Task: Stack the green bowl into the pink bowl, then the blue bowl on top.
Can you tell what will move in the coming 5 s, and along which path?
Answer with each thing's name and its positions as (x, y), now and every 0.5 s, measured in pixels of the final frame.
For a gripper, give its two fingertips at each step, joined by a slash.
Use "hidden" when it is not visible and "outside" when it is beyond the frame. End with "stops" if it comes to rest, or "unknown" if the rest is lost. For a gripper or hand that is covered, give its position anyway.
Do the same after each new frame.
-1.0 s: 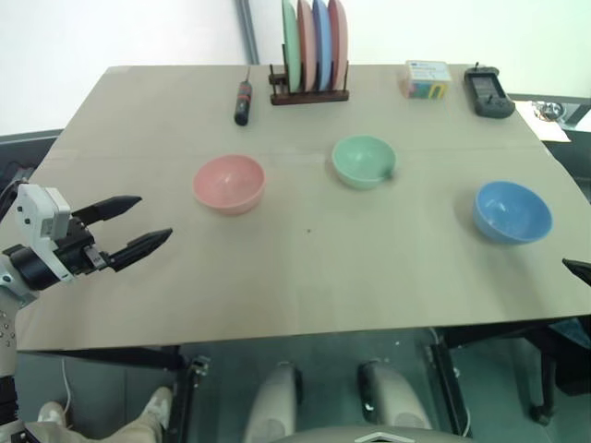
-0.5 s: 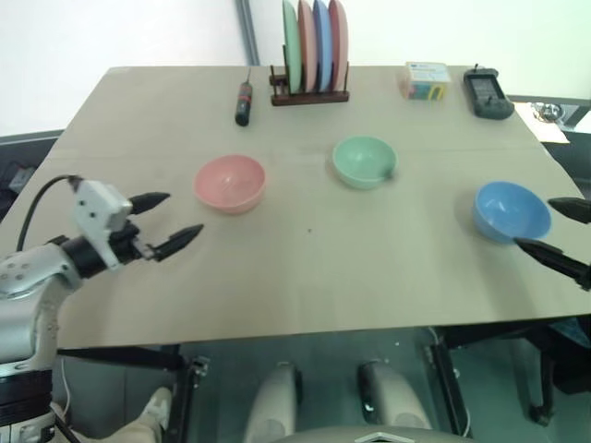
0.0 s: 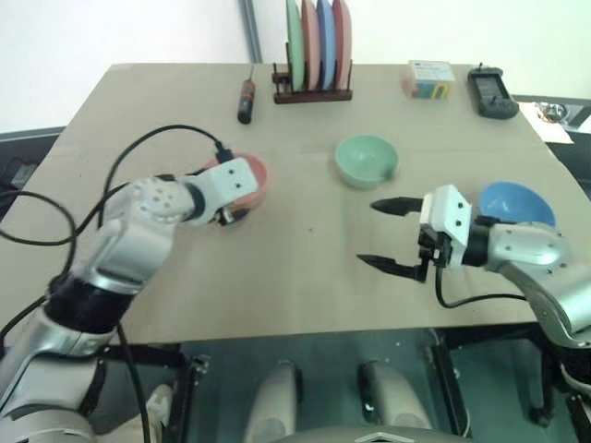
pink bowl: (234, 183) (223, 169) (280, 203) (309, 221) (305, 221) (303, 221) (303, 221) (303, 221) (306, 218) (302, 219) (298, 219)
green bowl: (365, 162) (365, 162) (365, 162) (365, 162) (362, 161) (361, 156) (329, 135) (297, 218) (305, 215) (301, 216) (297, 218)
blue bowl: (513, 212) (513, 212) (513, 212) (513, 212) (508, 210) (506, 209) (506, 209) (506, 209) (511, 211) (478, 187) (446, 162)
left gripper: (227, 180)/(251, 209) (231, 185)/(240, 196) (284, 224)/(290, 234) (318, 217)/(322, 260) (260, 196)/(277, 235) (218, 186)/(246, 222) (179, 203)/(214, 235) (182, 217)/(201, 257) (260, 194)/(261, 255) (261, 201)/(263, 257) (261, 207)/(265, 259)
right gripper: (370, 205)/(356, 256) (360, 193)/(344, 242) (391, 186)/(368, 231) (433, 184)/(402, 221) (385, 173)/(368, 198) (360, 173)/(355, 186) (333, 163)/(317, 178) (289, 215)/(290, 239) (435, 175)/(409, 208) (428, 174)/(409, 195) (421, 172)/(408, 182)

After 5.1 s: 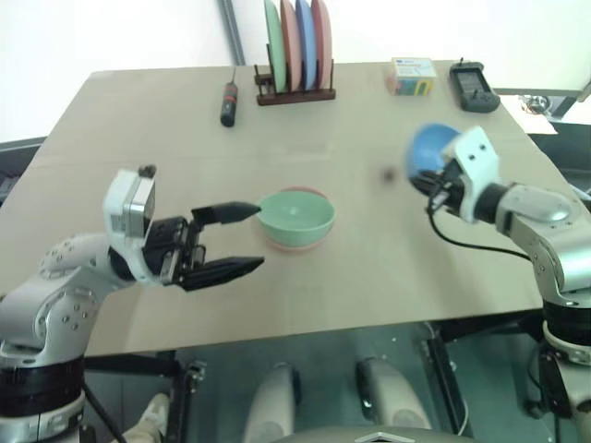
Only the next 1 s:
blue bowl: (440, 157) (347, 178) (306, 208)
left gripper: (261, 209)/(265, 259) (216, 230)/(230, 275) (187, 241)/(207, 283)
right gripper: (419, 172)/(408, 179) (361, 175)/(347, 199) (348, 183)/(332, 223)

